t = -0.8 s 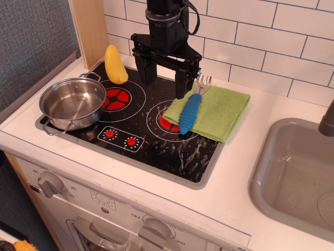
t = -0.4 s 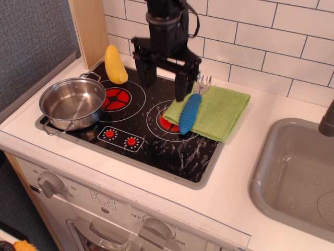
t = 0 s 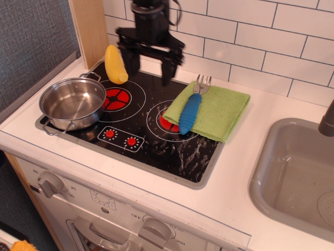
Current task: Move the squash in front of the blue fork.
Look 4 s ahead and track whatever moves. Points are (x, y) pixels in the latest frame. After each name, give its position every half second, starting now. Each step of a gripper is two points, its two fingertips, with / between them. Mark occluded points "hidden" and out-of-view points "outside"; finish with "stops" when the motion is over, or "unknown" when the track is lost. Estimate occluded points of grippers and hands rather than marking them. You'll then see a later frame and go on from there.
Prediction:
yellow squash: (115, 66) (115, 66) (115, 66) (117, 69) (129, 95) (144, 126) (147, 141) (149, 150) (157, 150)
black robot gripper: (133, 74)/(165, 86) (110, 64)/(142, 70) (103, 70)/(130, 74) (104, 75)/(129, 79) (118, 99)/(143, 107) (133, 129)/(159, 142) (133, 143)/(161, 158) (131, 142)/(162, 158) (133, 116)/(167, 131)

